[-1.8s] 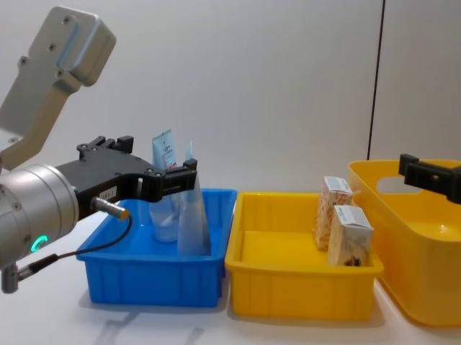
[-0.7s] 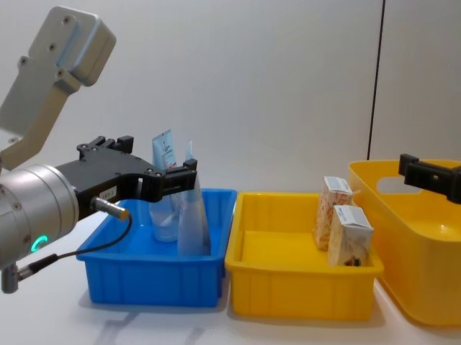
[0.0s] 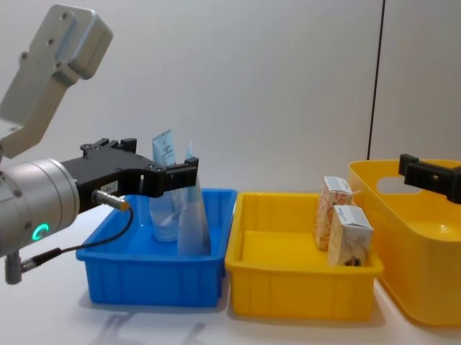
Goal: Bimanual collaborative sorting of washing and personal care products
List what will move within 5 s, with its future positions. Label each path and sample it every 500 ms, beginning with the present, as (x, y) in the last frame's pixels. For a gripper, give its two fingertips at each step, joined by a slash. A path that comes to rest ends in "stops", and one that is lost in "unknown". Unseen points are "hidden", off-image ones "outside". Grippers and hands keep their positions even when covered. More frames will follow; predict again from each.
light blue and white tube: (193, 204) (193, 204) (193, 204) (193, 204) (194, 204) (199, 203) (200, 196) (187, 172) (182, 123) (218, 101) (260, 111)
left gripper: (131, 146)/(194, 170) (143, 161)/(200, 177) (159, 170)/(211, 180) (173, 177)/(223, 183) (180, 182)/(228, 185) (194, 185)/(226, 187) (204, 178)/(214, 179) (190, 150)/(198, 151) (185, 101)/(193, 100) (221, 78)/(228, 76) (265, 86)/(271, 84)

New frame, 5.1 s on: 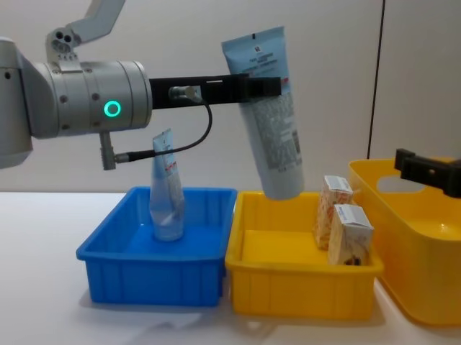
light blue and white tube: (268, 114) (281, 119) (284, 119) (285, 119) (285, 119) (285, 119) (282, 120) (280, 121) (310, 113) (341, 105) (413, 74)
left gripper: (274, 88)/(279, 86) (287, 91)/(292, 90) (290, 92)/(295, 91) (292, 93)/(297, 91) (292, 93)/(297, 91) (292, 93)/(297, 91) (292, 93)/(297, 91) (292, 93)/(297, 91) (289, 92)/(306, 90) (287, 92)/(316, 89) (287, 92)/(316, 89)
right gripper: (401, 160)/(460, 146) (363, 127)/(428, 123) (331, 142)/(393, 132) (302, 156)/(361, 137) (273, 162)/(329, 135) (254, 172)/(303, 143) (254, 172)/(297, 145) (256, 167)/(285, 149) (288, 157)/(317, 141) (320, 146)/(349, 132) (389, 118)/(421, 111)

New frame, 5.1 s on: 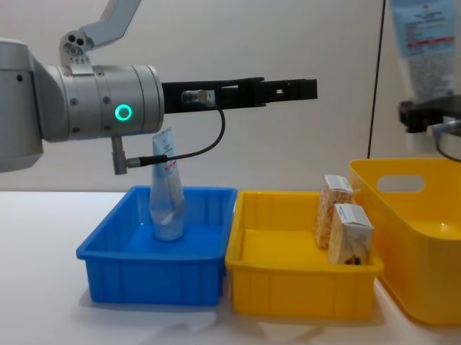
light blue and white tube: (428, 68) (455, 101) (460, 124) (460, 164) (460, 184) (460, 198) (460, 213) (460, 219) (460, 219) hidden (460, 223)
left gripper: (287, 92)/(316, 89) (287, 92)/(316, 89) (287, 92)/(316, 89) (287, 92)/(316, 89) (287, 92)/(316, 89) (287, 92)/(316, 89) (287, 92)/(316, 89) (287, 92)/(316, 89) (287, 92)/(316, 89) (272, 102)/(306, 101) (232, 123)/(278, 128)
right gripper: (403, 113)/(435, 106) (438, 139)/(457, 132) (450, 156)/(460, 148) (441, 166)/(460, 154) (436, 166)/(460, 154) (434, 164)/(460, 152) (433, 161)/(460, 150) (427, 128)/(460, 122) (424, 96)/(460, 94) (421, 96)/(460, 93) (415, 122)/(460, 114)

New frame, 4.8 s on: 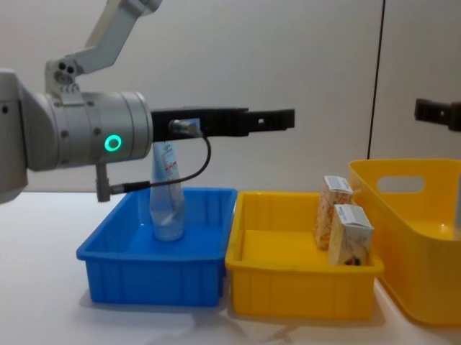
left gripper: (251, 118)/(292, 118) (204, 132)/(255, 143) (160, 143)/(219, 165) (131, 144)/(194, 171) stops
right gripper: (418, 109)/(460, 104) (410, 140)/(460, 129) (404, 165)/(460, 149) (400, 166)/(458, 151) (378, 172)/(442, 161) (353, 188)/(420, 177) (328, 207)/(395, 193) (322, 220)/(388, 206) (316, 233)/(381, 218) (311, 244)/(376, 229) (312, 244)/(379, 230)

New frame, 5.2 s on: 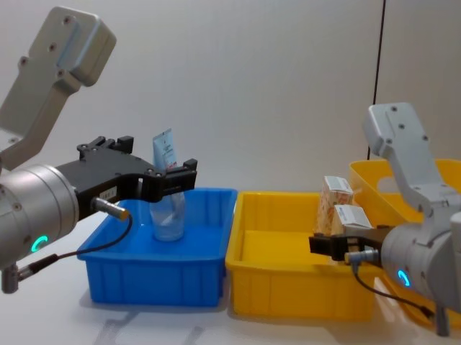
small beige and white carton: (350, 242) (350, 242) (346, 241) (337, 209) (329, 177) (380, 132) (430, 87) (443, 102) (439, 130) (436, 157) (437, 213)
right gripper: (313, 244)/(380, 231) (320, 242)/(375, 231) (335, 241)/(364, 233) (331, 208)/(359, 201) (326, 175)/(354, 168) (375, 131)/(402, 126) (424, 88)/(451, 84) (434, 98)/(460, 95) (426, 121)/(455, 118) (418, 136)/(449, 132) (406, 141)/(454, 137)

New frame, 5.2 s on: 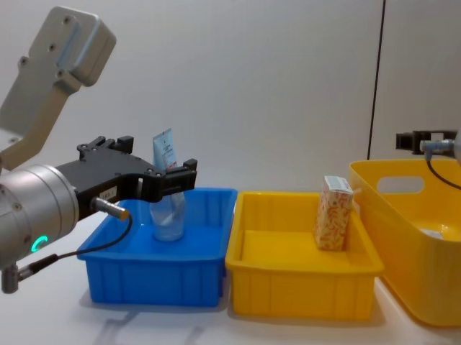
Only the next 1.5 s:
right gripper: (398, 142)/(458, 137) (396, 126)/(457, 123) (396, 99)/(457, 101) (398, 91)/(460, 95)

